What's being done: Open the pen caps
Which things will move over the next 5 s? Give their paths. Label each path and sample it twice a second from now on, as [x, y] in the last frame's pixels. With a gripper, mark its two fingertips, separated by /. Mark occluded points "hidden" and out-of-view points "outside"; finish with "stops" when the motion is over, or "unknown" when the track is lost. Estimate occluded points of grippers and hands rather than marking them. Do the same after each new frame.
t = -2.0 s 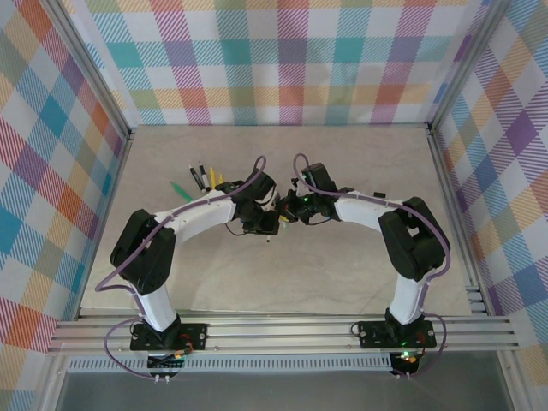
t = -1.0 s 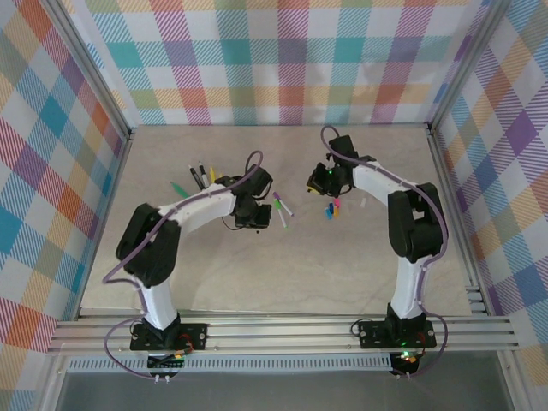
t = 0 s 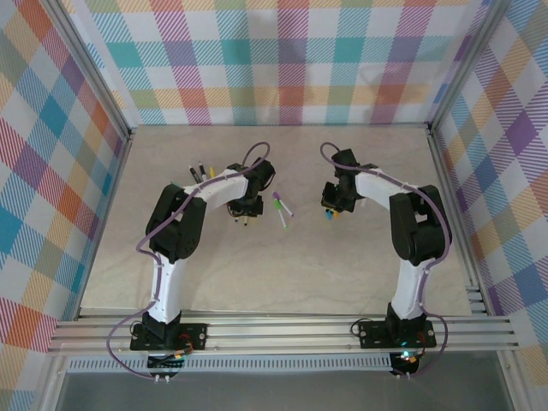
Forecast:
white pen with green tip: [282, 217] [282, 217] [282, 217] [282, 217] [281, 217] [276, 218] [273, 224] stops
green pen cap: [277, 204] [277, 204] [277, 204] hidden hidden hidden hidden [280, 216] [280, 213] hidden hidden
robot's left gripper: [240, 213]/[247, 214] [239, 210]/[246, 211] [242, 210]/[251, 211] [268, 211]/[279, 209] [274, 215]/[283, 214] [276, 215]/[276, 215] [266, 224]/[266, 224] [277, 228]/[277, 228] [278, 223]/[278, 223] [278, 223]/[278, 223] [276, 227]/[279, 227]
robot's right gripper: [326, 206]/[328, 207] [326, 209]/[328, 210] [321, 209]/[323, 209] [324, 211]/[328, 212] [323, 208]/[331, 209] [318, 204]/[327, 206] [295, 208]/[303, 211] [283, 202]/[291, 208] [279, 206]/[286, 212] [274, 214]/[275, 214] [272, 213]/[273, 214]

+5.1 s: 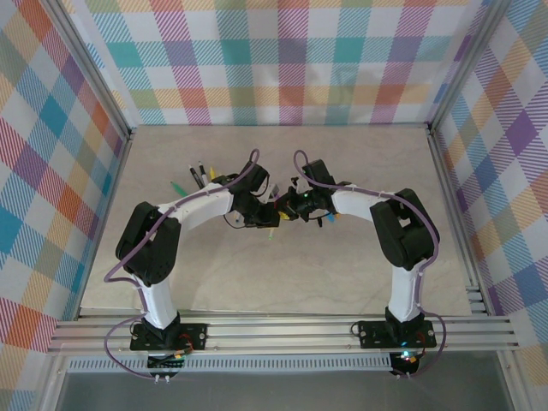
white pen with green tip: [273, 226] [266, 221] [259, 217] [255, 217] [251, 218] stops
robot's left gripper: [278, 226]/[278, 226] [264, 266]/[264, 266] [264, 220]/[264, 220] [255, 217]/[257, 217] [244, 213]/[252, 212] [247, 203]/[257, 201] [271, 207]/[283, 205] [276, 207]/[286, 204] [269, 217]/[279, 216] [271, 217]/[277, 217] [272, 217]/[273, 217]
robot's right gripper: [272, 212]/[273, 213] [304, 145]/[306, 146] [308, 187]/[310, 188] [322, 199]/[324, 200] [325, 202]/[331, 204] [323, 198]/[331, 200] [320, 202]/[334, 204] [319, 203]/[332, 206] [316, 203]/[328, 206] [314, 204]/[325, 207] [309, 205]/[319, 208]

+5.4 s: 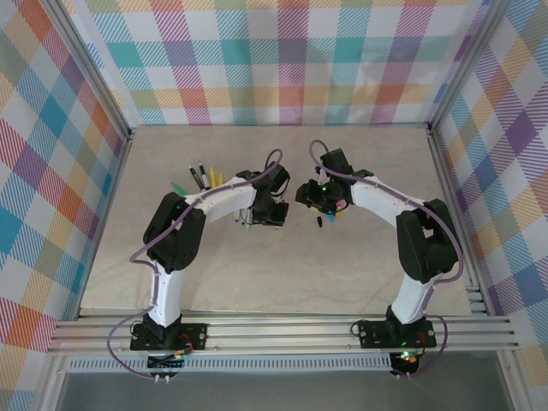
white pen with purple tip: [278, 216] [284, 215] [286, 214] hidden [283, 216] [270, 245] hidden [257, 216] [253, 219] stops
purple pen cap: [283, 202] [288, 200] [289, 200] hidden hidden hidden hidden [322, 193] [323, 199] [325, 202] [323, 204]
robot's left gripper: [279, 225]/[279, 225] [286, 222]/[286, 222] [286, 221]/[287, 221] [284, 221]/[289, 221] [285, 224]/[285, 224] [271, 257]/[271, 257] [259, 231]/[260, 231] [253, 224]/[254, 224] [252, 221]/[257, 222] [252, 210]/[258, 211] [249, 203]/[256, 204]
robot's right gripper: [298, 201]/[308, 205] [290, 201]/[300, 207] [287, 202]/[293, 207] [284, 199]/[286, 200] [281, 203]/[283, 204] [290, 173]/[291, 175] [306, 183]/[308, 184] [318, 189]/[320, 190] [321, 196]/[323, 197] [322, 198]/[326, 199] [322, 199]/[329, 201]

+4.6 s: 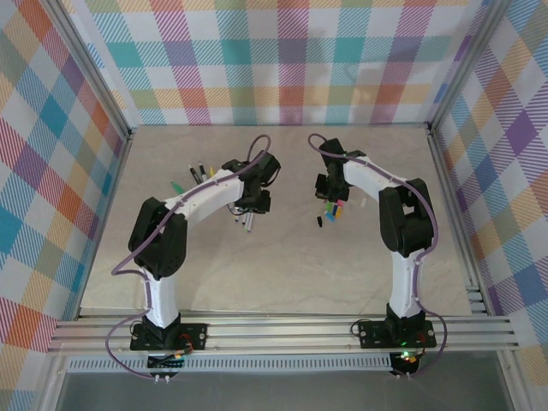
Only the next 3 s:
robot's left gripper: [251, 208]/[258, 209] [247, 203]/[255, 203] [193, 185]/[227, 189] [155, 223]/[186, 218] [165, 211]/[194, 206] [167, 205]/[196, 199] [167, 206]/[196, 201]
robot's right gripper: [323, 198]/[326, 199] [321, 199]/[328, 201] [315, 187]/[347, 186] [335, 198]/[367, 192] [371, 202]/[401, 205] [367, 202]/[396, 204] [362, 198]/[389, 198]

